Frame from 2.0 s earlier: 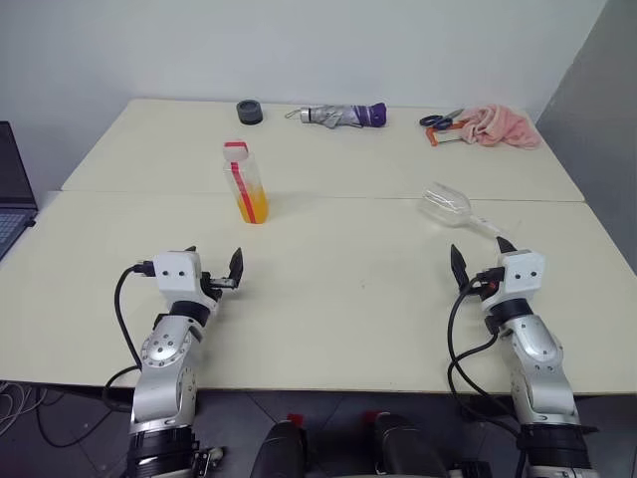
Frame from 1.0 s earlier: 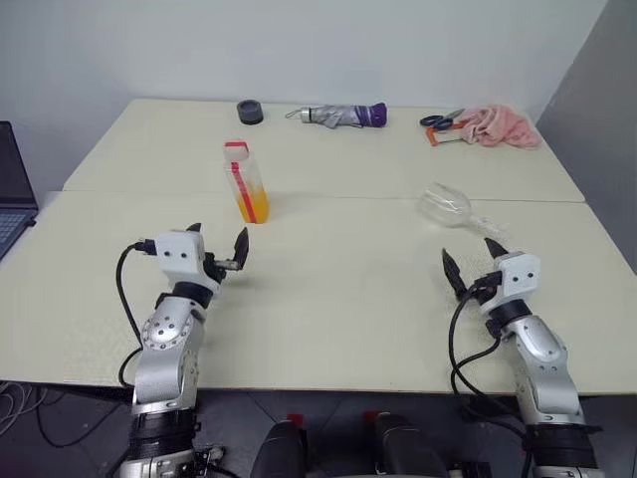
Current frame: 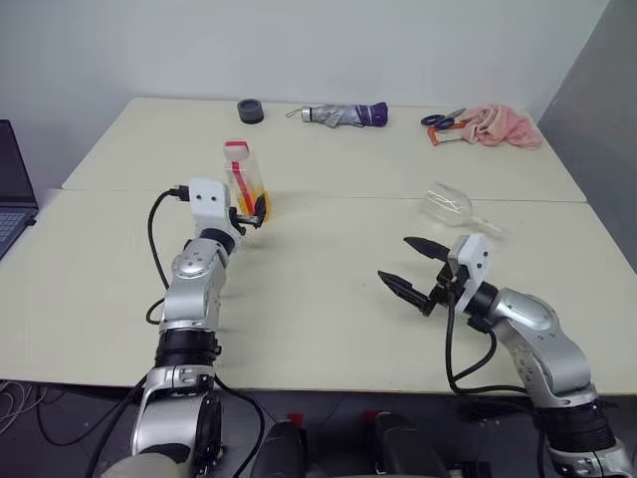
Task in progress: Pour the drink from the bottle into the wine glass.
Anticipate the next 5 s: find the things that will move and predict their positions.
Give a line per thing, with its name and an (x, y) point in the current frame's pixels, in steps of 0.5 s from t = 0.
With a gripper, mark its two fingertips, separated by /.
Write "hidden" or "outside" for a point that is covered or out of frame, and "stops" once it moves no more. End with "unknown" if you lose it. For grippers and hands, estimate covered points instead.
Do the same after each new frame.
clear bottle of orange drink: (246, 185) (247, 184) (249, 183) (250, 183) (252, 182) (273, 189) (318, 209) (356, 253) (362, 251) stops
white bottle cap with red stripe: (236, 150) (238, 149) (241, 147) (243, 147) (245, 147) (266, 154) (311, 174) (358, 223) (365, 223) (367, 225) (368, 228)
left gripper: (219, 191)/(264, 193) (226, 179)/(271, 180) (233, 168)/(278, 169) (233, 167)/(272, 167) (233, 166)/(266, 165) (256, 169)/(287, 172) (313, 182)/(338, 195) (367, 231)/(377, 254) (371, 231)/(381, 255) (373, 232)/(383, 258) (375, 235)/(384, 261)
right gripper: (377, 271)/(403, 239) (369, 266)/(393, 232) (360, 269)/(382, 231) (360, 270)/(382, 232) (359, 271)/(381, 233) (370, 273)/(393, 236) (397, 280)/(421, 244) (374, 239)/(405, 201) (346, 234)/(374, 200) (347, 227)/(362, 206) (353, 239)/(363, 209)

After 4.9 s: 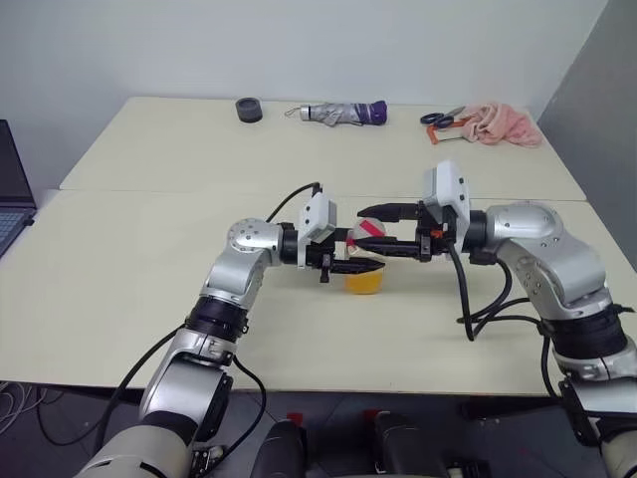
white bottle cap with red stripe: (369, 231) (365, 218) (369, 217) (371, 216) (373, 226) (369, 226) (374, 225) (376, 223) (376, 221) (375, 227) (375, 228)
left gripper: (376, 237)/(385, 264) (372, 226)/(381, 251) (376, 226)/(385, 251) (376, 226)/(386, 251) (379, 235)/(388, 260) (375, 234)/(384, 259) (379, 235)/(387, 259) (381, 233)/(390, 258) (382, 231)/(391, 255) (381, 237)/(390, 261) (381, 238)/(389, 262)
right gripper: (352, 242)/(356, 214) (357, 225)/(389, 186) (344, 218)/(387, 191) (345, 214)/(373, 197) (352, 236)/(361, 211) (366, 235)/(389, 203) (353, 219)/(392, 199) (353, 213)/(397, 197) (353, 213)/(381, 201) (357, 239)/(366, 210) (348, 247)/(367, 207)

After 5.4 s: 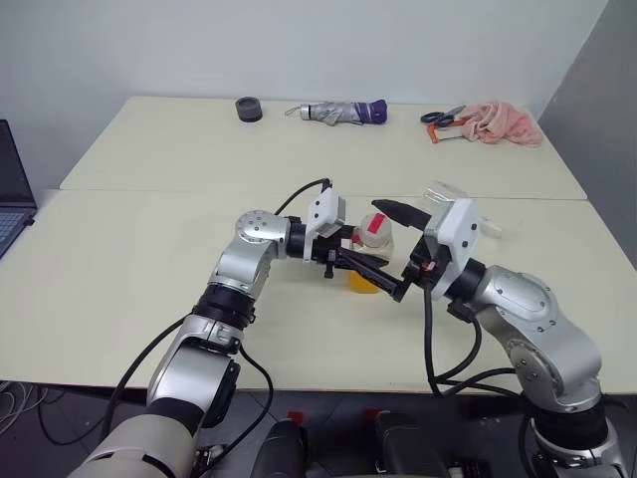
right gripper: (337, 249)/(371, 202) (353, 236)/(388, 194) (366, 236)/(402, 197) (372, 249)/(405, 210) (356, 243)/(388, 201) (352, 233)/(387, 192) (360, 234)/(394, 195) (363, 236)/(397, 197) (365, 237)/(398, 199) (368, 241)/(400, 201) (374, 248)/(403, 207)

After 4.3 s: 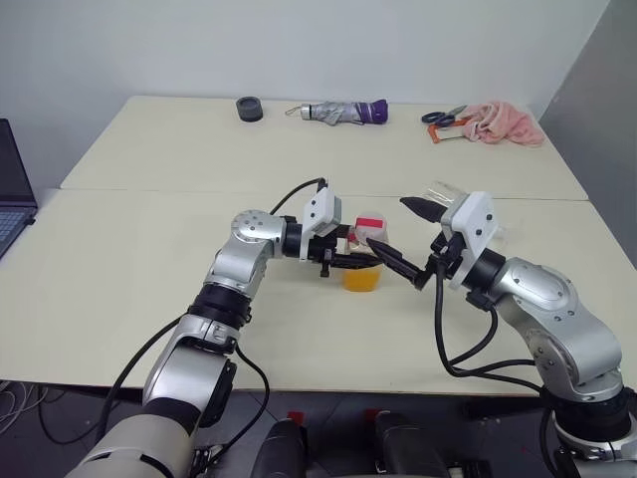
clear bottle of orange drink: (364, 255) (364, 255) (364, 255) (365, 259) (366, 261) (365, 261) (360, 262) (342, 250) (305, 221) (250, 195) (238, 190)
white bottle cap with red stripe: (370, 227) (370, 227) (370, 227) (370, 229) (370, 231) (371, 233) (390, 246) (461, 289) (467, 291) hidden hidden
left gripper: (374, 236)/(383, 261) (375, 236)/(384, 261) (375, 236)/(384, 261) (377, 240)/(386, 266) (377, 242)/(386, 268) (376, 242)/(384, 268) (371, 243)/(379, 269) (351, 232)/(361, 255) (306, 201)/(324, 217) (238, 178)/(266, 183) (226, 181)/(254, 184)
right gripper: (365, 238)/(399, 199) (371, 245)/(402, 205) (377, 252)/(405, 210) (373, 247)/(397, 204) (358, 245)/(377, 207) (355, 240)/(366, 215) (373, 252)/(387, 229) (444, 285)/(461, 272) (411, 265)/(439, 238) (320, 248)/(345, 213) (312, 246)/(337, 212)

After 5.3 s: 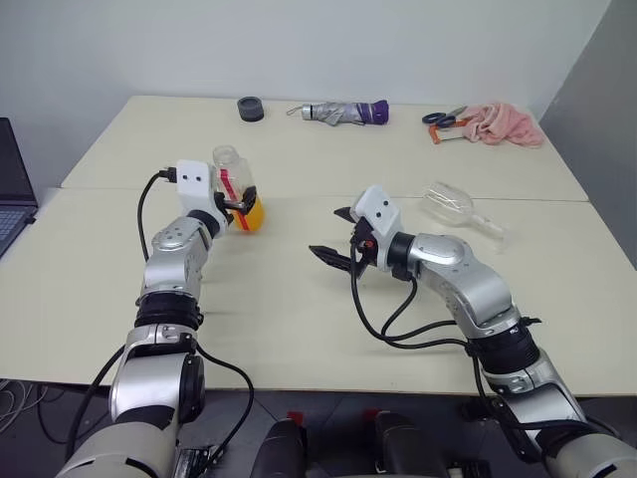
clear wine glass: (461, 212) (461, 212) (461, 212) (461, 212) (461, 212) (461, 212) (461, 212) (458, 209) (390, 158) (361, 191) (359, 208)
left gripper: (217, 182)/(255, 185) (218, 200)/(262, 206) (208, 224)/(252, 230) (276, 237)/(305, 264) (321, 239)/(340, 280) (325, 239)/(344, 280) (330, 240)/(349, 281) (329, 239)/(347, 280) (297, 237)/(322, 269) (291, 250)/(313, 283) (284, 257)/(306, 290)
right gripper: (309, 246)/(333, 211) (321, 257)/(346, 223) (333, 281)/(356, 246) (417, 252)/(452, 217) (464, 239)/(503, 204) (465, 236)/(495, 209) (465, 234)/(488, 213) (469, 224)/(477, 217) (384, 183)/(392, 181) (352, 210)/(366, 209) (346, 225)/(364, 225)

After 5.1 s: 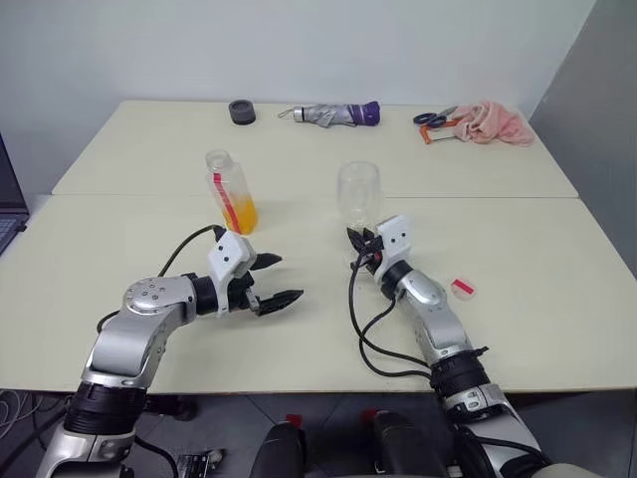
clear wine glass: (359, 210) (357, 215) (336, 202) (335, 205) (333, 208) (333, 208) (333, 208) (339, 208) stops
left gripper: (283, 258)/(305, 291) (267, 249)/(291, 280) (262, 226)/(288, 259) (263, 210)/(291, 245) (265, 193)/(294, 231) (255, 219)/(287, 249) (206, 245)/(246, 256) (203, 217)/(245, 227) (215, 197)/(257, 207) (223, 188)/(262, 196) (229, 185)/(257, 192)
right gripper: (346, 227)/(364, 228) (340, 228)/(358, 231) (319, 223)/(339, 220) (315, 236)/(339, 224) (311, 249)/(338, 228) (336, 281)/(360, 254) (347, 315)/(364, 272) (344, 306)/(362, 264) (341, 306)/(359, 263) (330, 285)/(353, 241) (330, 284)/(353, 241)

